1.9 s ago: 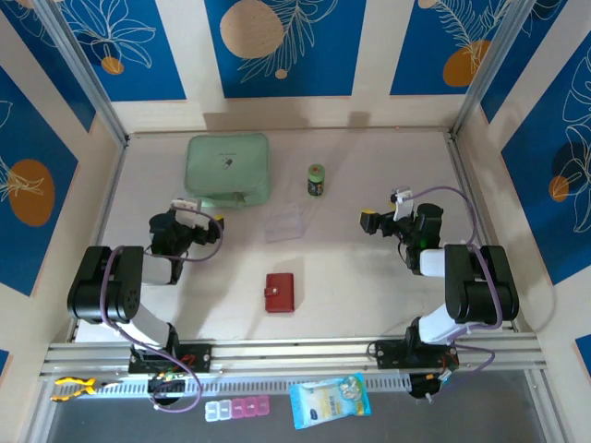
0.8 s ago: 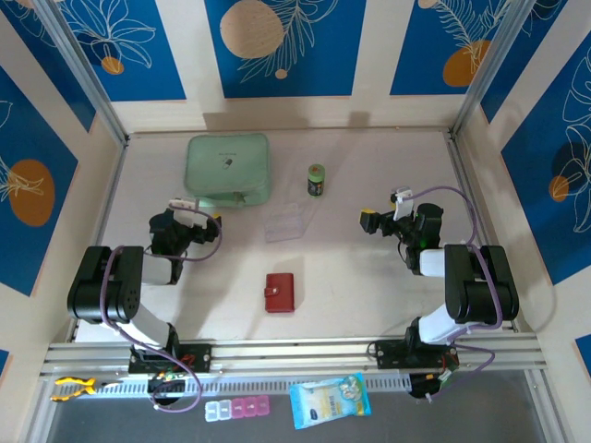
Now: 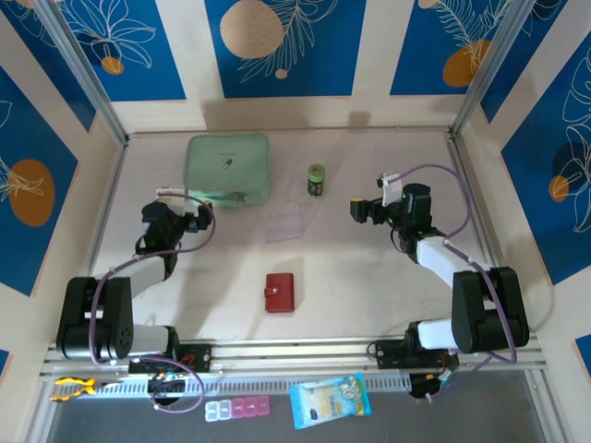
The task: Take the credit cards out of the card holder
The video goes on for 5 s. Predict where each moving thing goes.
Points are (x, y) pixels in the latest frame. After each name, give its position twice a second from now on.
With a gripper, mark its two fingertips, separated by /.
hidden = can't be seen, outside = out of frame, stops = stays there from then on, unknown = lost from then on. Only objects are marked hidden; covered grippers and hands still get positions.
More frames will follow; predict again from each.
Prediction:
clear plastic card stand: (284, 223) (284, 223) (284, 223) (284, 223) (284, 223) (288, 220) (299, 218) (310, 216) (319, 214) stops
robot's left gripper: (174, 201)/(206, 203) (173, 196)/(204, 191) (177, 210)/(208, 204) (178, 219)/(208, 214) stops
robot's right gripper: (355, 201)/(382, 192) (330, 211)/(352, 208) (311, 217)/(324, 217) (299, 217)/(307, 216) (300, 220)/(304, 220) (304, 217)/(305, 217) (335, 215)/(336, 215) (337, 214)/(340, 214) (337, 214)/(341, 214) (320, 219)/(330, 218) (261, 269)/(271, 259)

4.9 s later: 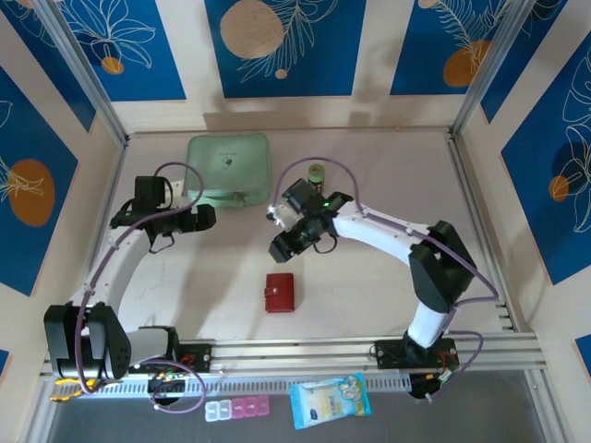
robot's right gripper: (276, 256)/(287, 248) (243, 300)/(253, 285) (258, 295)/(274, 277) (276, 310)/(293, 288) (277, 318)/(291, 288) (276, 316)/(289, 288) (277, 304)/(291, 282) (277, 302)/(297, 280) (274, 312)/(291, 284) (273, 307)/(286, 282) (274, 306)/(285, 286)

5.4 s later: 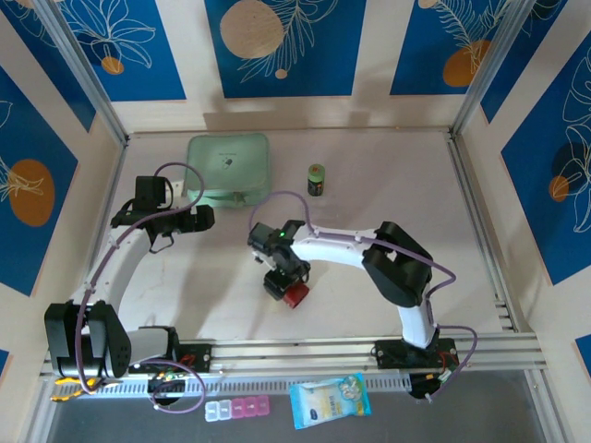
red card holder: (289, 289) (306, 271) stops
robot's left gripper: (179, 221)/(209, 218) (184, 224)/(213, 218) (220, 237)/(243, 227) (271, 254)/(279, 250) (295, 264)/(295, 264) (294, 266)/(294, 266) (296, 267)/(296, 267) (296, 272)/(296, 272) stops
robot's right gripper: (281, 292)/(296, 276) (296, 270)/(318, 266) (293, 268)/(321, 264) (312, 267)/(330, 267) (309, 268)/(320, 268) (306, 270)/(317, 268) (309, 271)/(318, 270) (311, 271)/(316, 270) (314, 269)/(314, 269) (326, 266)/(326, 266) (332, 268)/(337, 268)

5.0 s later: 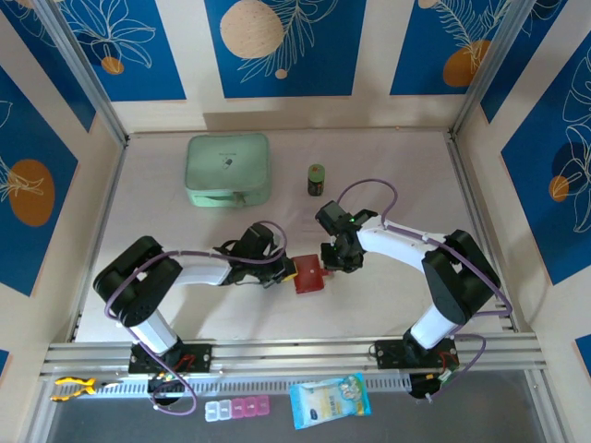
robot's left gripper: (296, 273)/(296, 273) (296, 273)/(296, 273) (296, 273)/(296, 273) (296, 271)/(298, 270) (279, 247)/(283, 245) (271, 244)/(275, 242) (271, 249)/(275, 247) (284, 269)/(285, 269) (285, 273)/(285, 273) stops
robot's right gripper: (332, 268)/(337, 268) (328, 269)/(333, 269) (325, 270)/(328, 270) (327, 270)/(328, 270) (332, 262)/(333, 262) (320, 260)/(321, 260) (315, 260)/(316, 261) (333, 264)/(334, 264) (341, 271)/(342, 271) (344, 274)/(348, 273) (342, 266)/(351, 265)

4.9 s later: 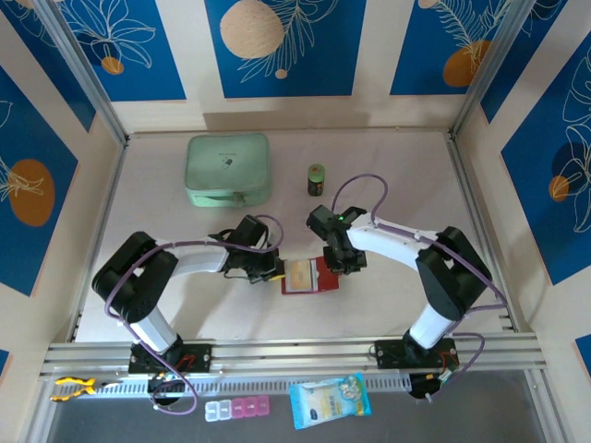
robot's right gripper: (342, 269)/(351, 268) (328, 257)/(338, 255) (321, 269)/(330, 267) (325, 275)/(333, 273) (326, 274)/(337, 272) (328, 276)/(349, 271) (327, 277)/(353, 273) (328, 277)/(354, 275) (327, 275)/(351, 274) (311, 266)/(329, 268) (304, 268)/(314, 270)

